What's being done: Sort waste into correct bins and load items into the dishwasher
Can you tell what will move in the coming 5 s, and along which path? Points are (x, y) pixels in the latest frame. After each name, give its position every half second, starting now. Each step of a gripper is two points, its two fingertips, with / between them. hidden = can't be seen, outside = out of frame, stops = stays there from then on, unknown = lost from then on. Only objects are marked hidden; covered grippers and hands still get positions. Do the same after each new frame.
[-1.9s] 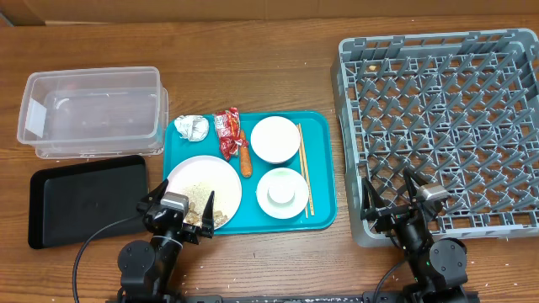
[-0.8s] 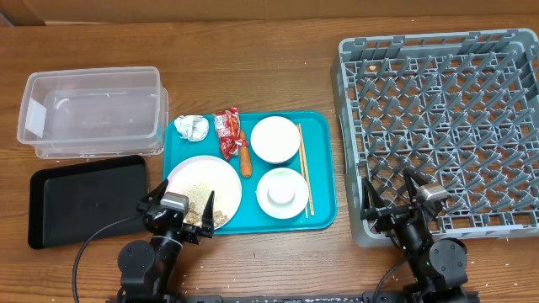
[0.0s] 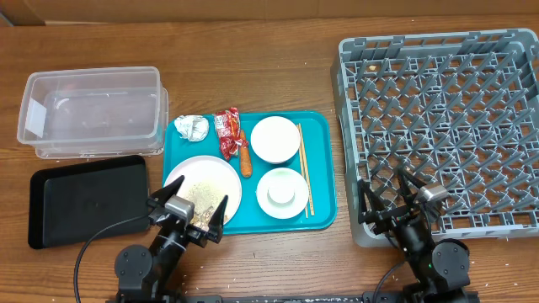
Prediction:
small white cup: (281, 191) (281, 191) (281, 191) hidden hidden hidden hidden (380, 166) (375, 166) stops
white bowl: (282, 194) (282, 194) (282, 194) (282, 194) (282, 194) (282, 194) (282, 194) (282, 194) (282, 194) (282, 194) (317, 163)
robot's left gripper: (185, 177)/(226, 196) (164, 175)/(210, 185) (153, 137)/(202, 142) (111, 140)/(163, 127) (110, 148)/(162, 134) stops
robot's right gripper: (359, 180)/(396, 168) (372, 183)/(412, 173) (329, 161)/(363, 155) (271, 198)/(313, 188) (267, 188)/(300, 182) (272, 193)/(297, 189) (347, 144)/(376, 150) (378, 146)/(409, 155) (338, 141)/(374, 147) (297, 192)/(318, 189) (308, 200)/(309, 200)

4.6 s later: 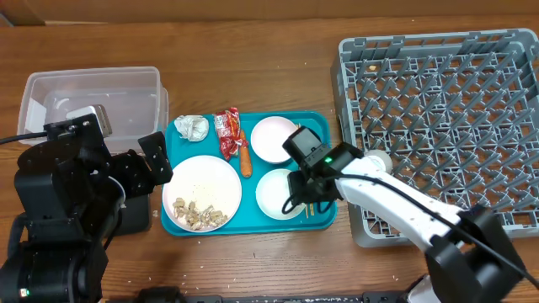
white bowl: (282, 194) (326, 156) (370, 118) (394, 113) (401, 110) (397, 105) (420, 80) (455, 78) (453, 86) (442, 86) (444, 86)
robot's right gripper: (295, 194)/(314, 192) (313, 196)/(313, 196) (386, 119)/(399, 120) (451, 107)/(451, 107) (431, 97)/(454, 108) (416, 117)/(419, 120) (456, 93)/(456, 93) (469, 86)/(469, 87) (468, 92)/(468, 92) (449, 90)/(449, 90) (458, 86)/(458, 86)

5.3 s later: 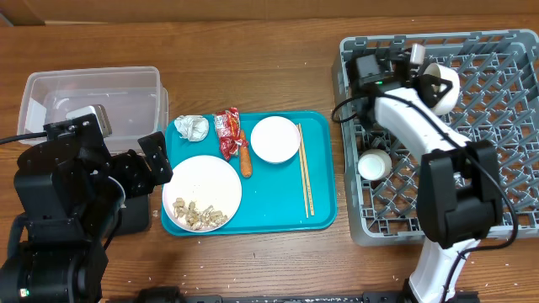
white bowl: (440, 88) (414, 92) (407, 94) (406, 94) (406, 94) hidden (406, 94) hidden hidden hidden hidden
pale pink bowl: (275, 139) (275, 139) (275, 139) (275, 139) (275, 144) (388, 76) (474, 69) (495, 78) (481, 83) (476, 85) (476, 85)
robot's right gripper: (443, 89)/(448, 88) (391, 88)/(423, 80) (279, 140)/(305, 136) (294, 149)/(301, 149) (300, 147)/(300, 147) (396, 84)/(396, 85) (508, 86)/(508, 86) (513, 90)/(513, 90) (480, 89)/(490, 87) (430, 81)/(468, 74) (305, 145)/(324, 138)

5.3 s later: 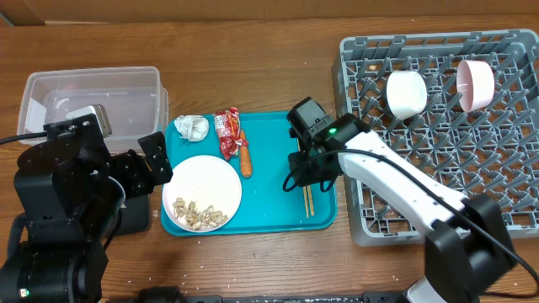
wooden chopstick: (307, 169) (307, 169) (312, 159) (343, 127) hidden hidden hidden hidden hidden hidden hidden
wooden chopstick: (302, 171) (302, 171) (302, 171) (302, 171) (302, 171) (302, 171) (315, 154) (339, 122) (363, 90) hidden hidden
robot's right gripper: (299, 177)/(311, 174) (309, 173)/(317, 172) (318, 180)/(319, 179) (351, 113)/(351, 113) (353, 113)/(366, 112) (302, 158)/(317, 155) (303, 174)/(314, 173) (307, 155)/(307, 155) (372, 86)/(372, 86) (352, 97)/(370, 96) (388, 121)/(443, 114)

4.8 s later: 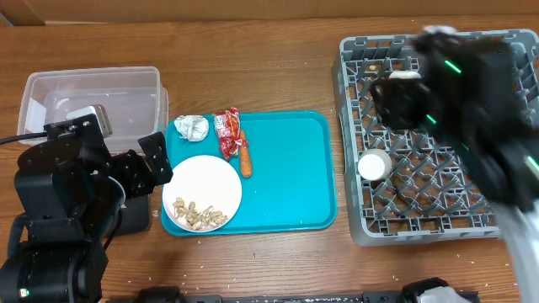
orange carrot: (244, 154) (244, 154) (244, 154) (244, 154) (246, 154) (245, 143) (154, 159) (122, 194) (115, 217) (115, 217) hidden
red snack wrapper: (228, 133) (228, 133) hidden hidden hidden hidden (228, 133) (228, 133) (228, 133) (227, 134) (220, 112)
robot's left gripper: (110, 151)/(162, 136) (128, 154)/(174, 138) (194, 150)/(226, 144) (243, 160)/(260, 156) (240, 161)/(255, 158) (244, 149)/(252, 147) (156, 159)/(164, 153) (109, 204)/(124, 183) (178, 131)/(212, 121) (216, 127)/(241, 124) (233, 109)/(233, 109)
robot's right gripper: (375, 93)/(413, 90) (400, 149)/(456, 140) (398, 154)/(454, 145) stops

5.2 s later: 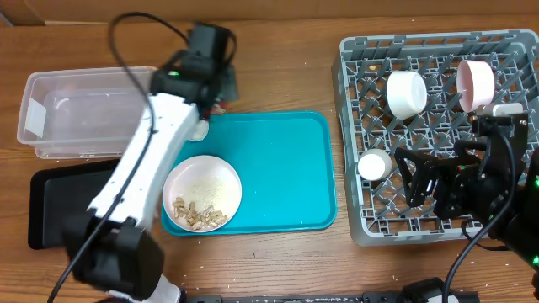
red snack wrapper: (214, 93) (132, 123) (118, 128) hidden hidden (114, 130) hidden (114, 130) stops
crumpled white paper: (192, 128) (192, 128) (192, 128) (184, 112) (172, 86) (130, 98) hidden (120, 103) stops
pale plate with food scraps: (202, 194) (202, 194) (202, 194) (202, 194) (202, 194) (202, 194) (202, 194) (202, 194) (201, 186) (199, 174) (168, 187)
robot's left gripper: (213, 83)/(213, 83) (133, 88)/(153, 80) (196, 102)/(221, 103) (199, 124)/(201, 124) (188, 73)/(188, 73) (110, 88)/(148, 75) (232, 142)/(246, 142) (225, 176)/(239, 174) (235, 170)/(235, 169) (234, 161)/(234, 161) (213, 172)/(214, 172)

